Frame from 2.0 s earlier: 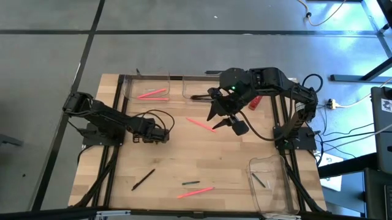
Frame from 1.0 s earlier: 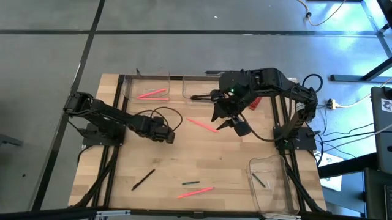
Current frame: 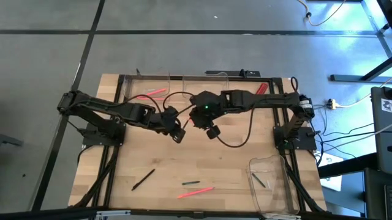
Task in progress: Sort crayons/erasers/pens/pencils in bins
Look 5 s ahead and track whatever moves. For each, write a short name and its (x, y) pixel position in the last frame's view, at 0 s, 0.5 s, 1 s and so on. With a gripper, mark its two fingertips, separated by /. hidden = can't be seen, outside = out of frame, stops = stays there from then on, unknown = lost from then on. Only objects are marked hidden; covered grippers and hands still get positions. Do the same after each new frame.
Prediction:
dark green crayon: (184, 126) (184, 127) (184, 128) (184, 128) (184, 128) (185, 128) (185, 128) (187, 130) (211, 125) (242, 136) (266, 161)
robot's left gripper: (182, 131)/(182, 131) (182, 132)/(182, 132) (182, 132)/(183, 132) (183, 132)/(183, 132) (183, 132)/(183, 132) (182, 131)/(183, 132) (181, 127)/(183, 128) (174, 120)/(175, 121) (174, 122)/(175, 124) (174, 126)/(174, 129) (174, 131)/(174, 134)
robot's right gripper: (193, 126)/(190, 119) (189, 127)/(185, 120) (188, 128)/(184, 122) (186, 127)/(184, 124) (186, 127)/(185, 125) (186, 126)/(185, 125) (186, 126)/(186, 125) (191, 126)/(190, 125) (216, 123)/(216, 122) (253, 149)/(253, 147) (277, 170)/(278, 168)

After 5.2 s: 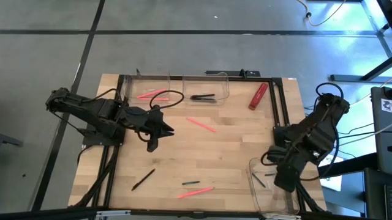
dark green crayon: (273, 174) hidden hidden hidden hidden hidden (270, 198) stops
robot's left gripper: (174, 131)/(174, 134) (174, 130)/(174, 134) (174, 130)/(174, 133) (175, 130)/(175, 133) (175, 130)/(175, 133) (175, 130)/(175, 133) (175, 130)/(175, 133) (175, 130)/(175, 133) (164, 134)/(165, 136) (152, 154)/(153, 155) (137, 173)/(139, 175)
robot's right gripper: (281, 176)/(282, 175) (275, 188)/(275, 186) (276, 179)/(277, 177) (273, 192)/(274, 191) (275, 187)/(275, 186) (272, 186)/(272, 184) (271, 187)/(272, 182) (270, 189)/(271, 184) (261, 168)/(263, 163) (252, 151)/(253, 144) (248, 152)/(246, 145)

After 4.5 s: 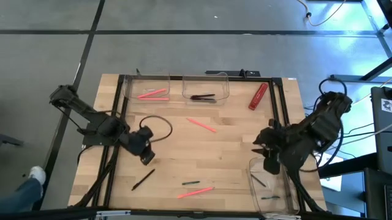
robot's left gripper: (152, 154)/(153, 155) (137, 173)/(139, 175) (140, 181)/(142, 183) (138, 183)/(140, 185) stops
robot's right gripper: (252, 151)/(253, 144) (248, 152)/(246, 145) (246, 148)/(244, 141) stops

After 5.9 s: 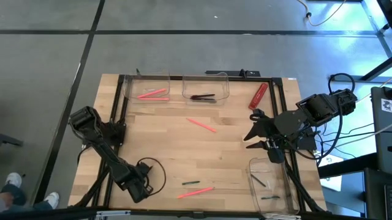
black pen: (143, 178) (157, 152) (172, 126) (186, 102) (200, 82) (201, 85) (200, 92) (201, 96) stops
robot's left gripper: (140, 184)/(140, 184) (155, 172)/(155, 172) (171, 139)/(171, 140) (183, 100)/(183, 101) (198, 80)/(199, 80) (199, 91)/(199, 91) (195, 95)/(196, 96) (196, 94)/(196, 96) (195, 92)/(196, 95) (186, 93)/(187, 96) (172, 95)/(174, 98)
robot's right gripper: (246, 148)/(244, 141) (246, 148)/(244, 141) (244, 143)/(242, 136) (239, 115)/(241, 108) (239, 98)/(242, 92) (238, 93)/(242, 87) (238, 92)/(242, 87) (238, 92)/(242, 87) (238, 92)/(242, 87) (232, 106)/(234, 100) (223, 122)/(225, 118)

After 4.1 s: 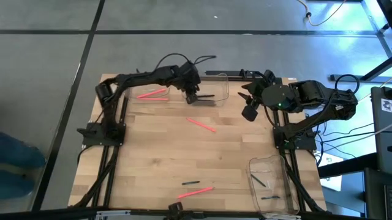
pink pen: (201, 125) (201, 125) (201, 125) (201, 125) (201, 125) (201, 125) (201, 125) (201, 125) (200, 125) (194, 124) (182, 117)
robot's left gripper: (195, 90)/(196, 93) (183, 93)/(184, 96) (170, 95)/(172, 99) (169, 98)/(171, 102) (169, 98)/(171, 102) (169, 98)/(171, 102) (169, 98)/(171, 102) (169, 98)/(171, 102) (169, 98)/(171, 102) (165, 101)/(166, 105) (161, 105)/(162, 109)
robot's right gripper: (238, 93)/(242, 87) (230, 111)/(232, 105) (221, 126)/(222, 121) (213, 134)/(214, 130) (212, 133)/(213, 129) (213, 134)/(214, 130) (213, 132)/(213, 130) (212, 132)/(213, 131) (211, 132)/(212, 130) (205, 130)/(206, 128) (197, 122)/(197, 120)

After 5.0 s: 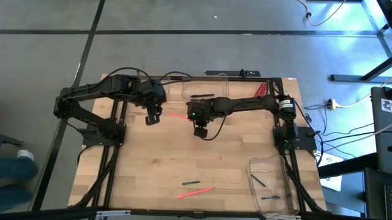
pink pen: (182, 117) (178, 112) (175, 108) (175, 108) (175, 108) (175, 108) (166, 101) (153, 88) (144, 84) (145, 89) (148, 91)
robot's left gripper: (161, 105)/(162, 109) (163, 105)/(164, 109) (163, 103)/(163, 108) (162, 106)/(161, 110) (161, 105)/(161, 109) (161, 108)/(161, 108) (158, 106)/(158, 106) (143, 90)/(143, 90) (138, 89)/(138, 89) (145, 96)/(145, 96) (143, 95)/(144, 97)
robot's right gripper: (197, 122)/(197, 120) (189, 112)/(189, 111) (187, 110)/(188, 108) (187, 110)/(188, 108) (187, 110)/(188, 108) (187, 110)/(188, 108) (187, 111)/(188, 104) (186, 104)/(187, 98) (187, 101)/(188, 94) (187, 97)/(189, 91) (186, 97)/(188, 90)

